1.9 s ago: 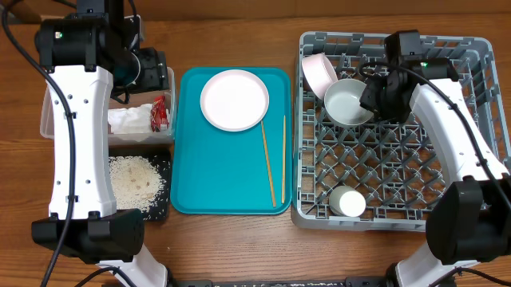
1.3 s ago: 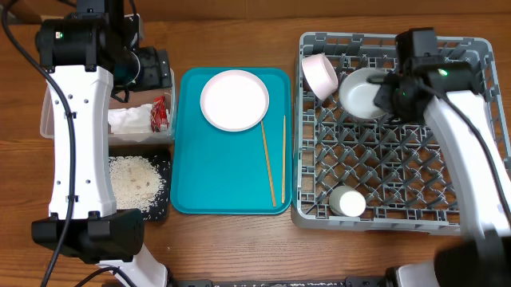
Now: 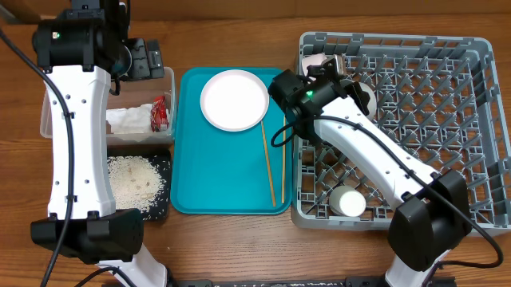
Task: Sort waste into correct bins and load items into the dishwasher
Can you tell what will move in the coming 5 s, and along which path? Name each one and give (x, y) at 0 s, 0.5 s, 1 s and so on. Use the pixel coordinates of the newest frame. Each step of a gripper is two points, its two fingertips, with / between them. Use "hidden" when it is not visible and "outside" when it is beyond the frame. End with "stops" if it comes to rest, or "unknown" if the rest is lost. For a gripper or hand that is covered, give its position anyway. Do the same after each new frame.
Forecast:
pale grey-green bowl: (354, 103) (344, 109) (331, 121) (320, 134) stops
pink plate: (234, 100) (234, 100) (234, 100) (234, 100) (234, 100) (233, 103) (232, 107) hidden hidden hidden (369, 68)
robot's right gripper: (369, 99)/(370, 99) (359, 102)/(359, 102) (317, 130)/(332, 111) (259, 102)/(297, 83) (252, 79)/(277, 80) (265, 110)/(271, 111) (268, 103)/(269, 103) (357, 11)/(357, 11) (437, 49)/(437, 49) (413, 64)/(413, 64) (386, 68)/(404, 67)

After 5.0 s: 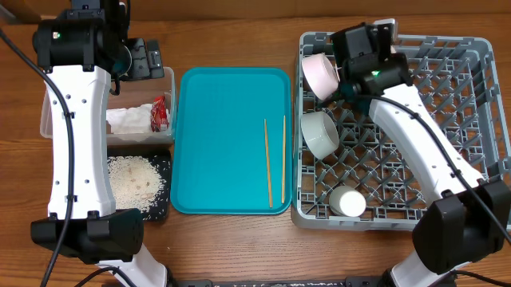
pink plate: (369, 68) (363, 69) (372, 60) (376, 61) (374, 71) (386, 76) (385, 71) (374, 74) (366, 77) stops
robot's right gripper: (386, 68)/(404, 67) (380, 76)/(393, 75) (418, 67)/(418, 67) (419, 69)/(419, 69) (408, 75)/(409, 75) (423, 78)/(423, 78) (415, 63)/(415, 63) (369, 78)/(410, 73) (297, 61)/(335, 61) (247, 135)/(271, 132) (266, 139)/(276, 139)

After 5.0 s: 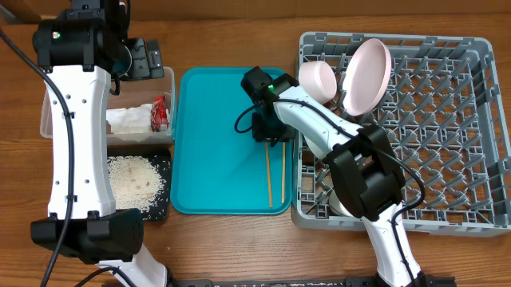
wooden chopstick: (267, 163) (268, 165) (296, 124) (354, 104) (357, 135) (355, 137) (354, 140) stops
robot's right gripper: (266, 139)/(276, 139) (268, 143)/(268, 143) (295, 85)/(296, 85) (351, 67)/(356, 67) (345, 75)/(360, 74) (284, 88)/(298, 85) (266, 140)/(282, 136) (271, 141)/(287, 138) (266, 145)/(280, 142) (275, 137)/(289, 134) (268, 147)/(282, 139)

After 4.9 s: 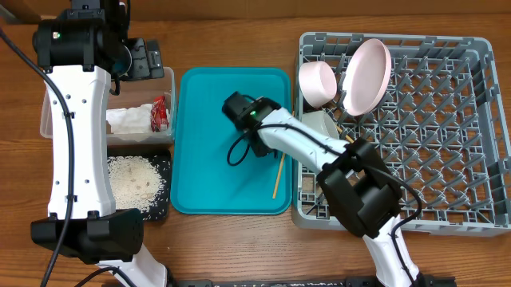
wooden chopstick: (283, 156) (267, 154) (260, 154) (292, 125) (345, 88) (349, 123) (346, 126) stops
robot's right gripper: (271, 143)/(285, 136) (262, 151)/(278, 145) (260, 155)/(260, 155) (266, 116)/(266, 116) (349, 84)/(349, 84) (357, 110)/(369, 110) (339, 86)/(382, 91) (331, 77)/(373, 82) (325, 41)/(367, 31) (357, 94)/(403, 82) (359, 160)/(401, 149)

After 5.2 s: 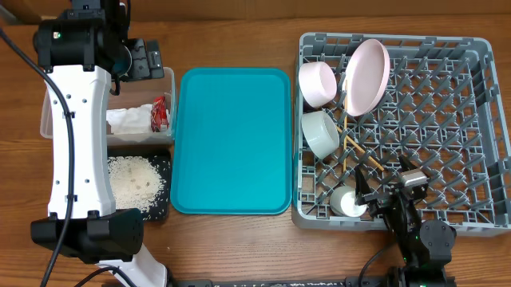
robot's left gripper: (107, 75)/(155, 67) (107, 75)/(155, 67) (107, 75)/(155, 67) (102, 54)/(150, 45) (99, 86)/(145, 74) (119, 162)/(161, 153) (123, 175)/(165, 167) stops

